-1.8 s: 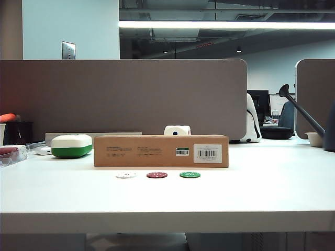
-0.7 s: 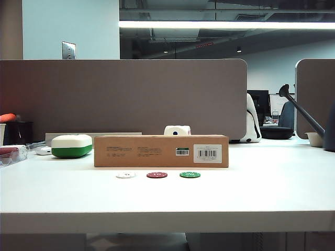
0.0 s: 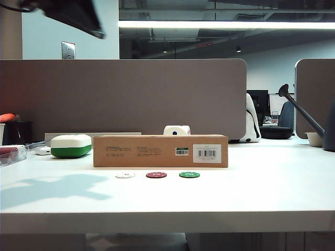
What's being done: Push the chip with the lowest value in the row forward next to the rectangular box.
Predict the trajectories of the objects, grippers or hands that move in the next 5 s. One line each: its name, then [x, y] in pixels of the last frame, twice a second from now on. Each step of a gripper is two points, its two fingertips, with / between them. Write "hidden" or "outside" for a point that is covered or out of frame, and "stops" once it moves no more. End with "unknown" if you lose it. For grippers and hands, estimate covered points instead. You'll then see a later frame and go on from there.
robot's left gripper: [106, 37]/[106, 37] [137, 53]/[137, 53] [136, 68]/[136, 68] [133, 80]/[133, 80] [109, 98]/[109, 98] [72, 114]/[72, 114] [78, 122]/[78, 122] [79, 117]/[79, 117] stops
robot's right gripper: outside outside outside outside outside outside [331, 15]/[331, 15] [213, 86]/[213, 86] [131, 142]/[131, 142] [122, 167]/[122, 167] [121, 175]/[121, 175]

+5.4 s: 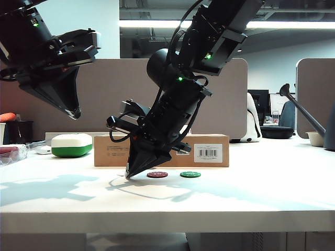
white poker chip: [126, 175] [126, 174] [129, 172] [132, 170] [135, 168] stops
robot's left gripper: [79, 117]/[79, 117] [79, 117]/[79, 117] [79, 117]/[79, 117] [79, 117]/[79, 117] [79, 117]/[79, 117] [79, 117]/[79, 117] [79, 117]/[79, 117] [79, 117]/[79, 117] [79, 117]/[79, 117] [78, 104]/[78, 104] [67, 54]/[67, 54]
robot's right gripper: [126, 176]/[126, 176] [123, 176]/[123, 176] [125, 176]/[125, 176] [129, 173]/[129, 173] [131, 171]/[131, 171] [135, 169]/[135, 169] [136, 145]/[136, 145] [166, 111]/[166, 111] [251, 58]/[251, 58] [319, 35]/[319, 35] outside

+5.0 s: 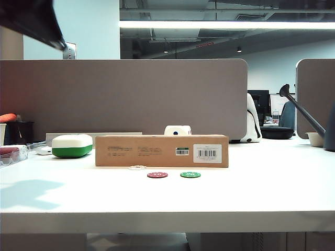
robot's left gripper: [64, 49]/[64, 49] outside outside outside outside outside outside outside outside outside outside

